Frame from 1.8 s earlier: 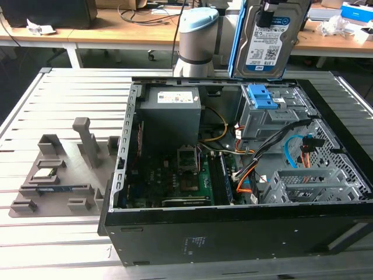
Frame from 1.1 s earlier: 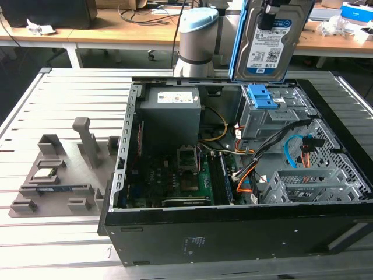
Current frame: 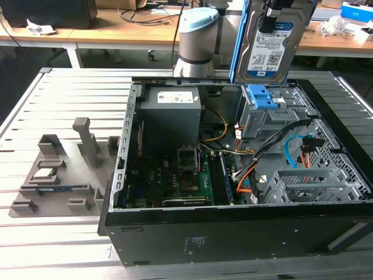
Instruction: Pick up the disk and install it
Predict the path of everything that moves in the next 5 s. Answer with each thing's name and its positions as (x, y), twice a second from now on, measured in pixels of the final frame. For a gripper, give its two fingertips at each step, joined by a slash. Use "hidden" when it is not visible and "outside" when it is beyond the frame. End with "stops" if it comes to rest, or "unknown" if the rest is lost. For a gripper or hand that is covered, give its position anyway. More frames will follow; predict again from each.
hard disk in blue caddy: (273, 40) (273, 42) (274, 44) (275, 47) (276, 49) (276, 51) (277, 56) (279, 63) (280, 66) (281, 68) (282, 71)
gripper: (258, 31)/(262, 38) (259, 33)/(263, 40) (260, 36)/(264, 43) (260, 38)/(265, 45) (261, 40)/(266, 47) (262, 43)/(267, 50) (263, 45)/(268, 53) (266, 54)/(271, 63) (267, 57)/(272, 65) (268, 59)/(273, 68) (269, 62)/(274, 71)

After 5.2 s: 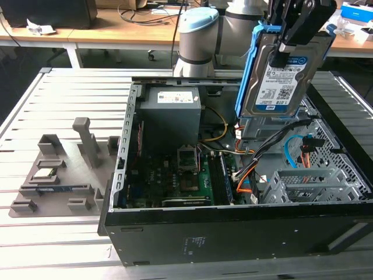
hard disk in blue caddy: (282, 72) (278, 79) (278, 86) (278, 96) (280, 106) (283, 117) (287, 128) (289, 134) (293, 137) (300, 135) (313, 136)
gripper: (269, 63)/(274, 72) (265, 69)/(270, 79) (264, 78)/(269, 88) (264, 87)/(270, 98) (266, 96)/(272, 108) (268, 106)/(275, 119) (271, 118)/(278, 132) (273, 125)/(280, 140) (273, 125)/(281, 141) (283, 123)/(291, 138) (296, 122)/(305, 136)

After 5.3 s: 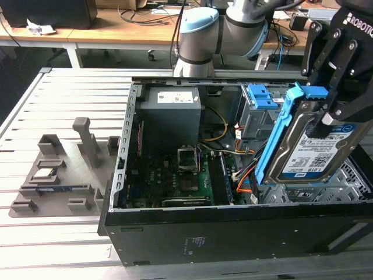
hard disk in blue caddy: (321, 136) (325, 136) (329, 135) (342, 132) (345, 132) (345, 132) (344, 133) (340, 134) (340, 136) (339, 139) (337, 143)
gripper: (304, 124)/(313, 138) (311, 125)/(319, 139) (313, 122)/(321, 135) (327, 118)/(336, 130) (328, 118)/(337, 130) (328, 118)/(337, 130) (327, 118)/(337, 131) (322, 120)/(331, 132) (323, 121)/(332, 134) (323, 124)/(331, 136) (322, 127)/(331, 139)

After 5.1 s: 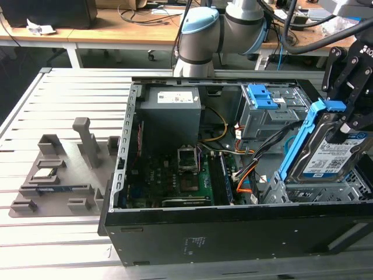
hard disk in blue caddy: (337, 143) (336, 145) (335, 145) (334, 146) (332, 148) (330, 152) (325, 158) (320, 167) (311, 181) (302, 195) (302, 195)
gripper: (322, 128)/(330, 140) (319, 132)/(327, 145) (317, 132)/(325, 145) (318, 132)/(326, 145) (316, 135)/(323, 147) (314, 139)/(321, 151) (310, 144)/(317, 157) (308, 147)/(315, 160) (308, 146)/(316, 161) (308, 148)/(315, 159) (311, 154)/(311, 154)

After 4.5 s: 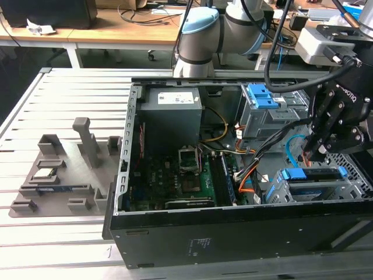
gripper: (308, 148)/(315, 159) (311, 154)/(311, 154) (311, 154)/(311, 154) (312, 153)/(312, 153) (318, 148)/(318, 148) (324, 140)/(324, 140) (322, 133)/(322, 133) (320, 128)/(320, 128) (319, 128)/(319, 128) (317, 125)/(320, 130) (314, 122)/(321, 133)

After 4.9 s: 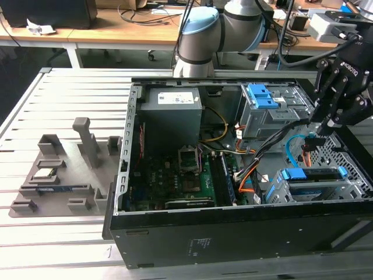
power cable with black connector: (311, 148) (311, 148) (311, 148) (311, 148) (310, 147) (310, 147) (310, 146) (313, 151) (318, 157) (317, 159) (317, 160)
gripper: (315, 121)/(322, 133) (313, 125)/(321, 137) (312, 129)/(320, 141) (313, 132)/(321, 144) (314, 133)/(321, 144) (316, 138)/(318, 140) (316, 138)/(318, 140) (324, 151)/(326, 153) (326, 156)/(327, 158) (325, 158)/(327, 161) (325, 159)/(327, 162)

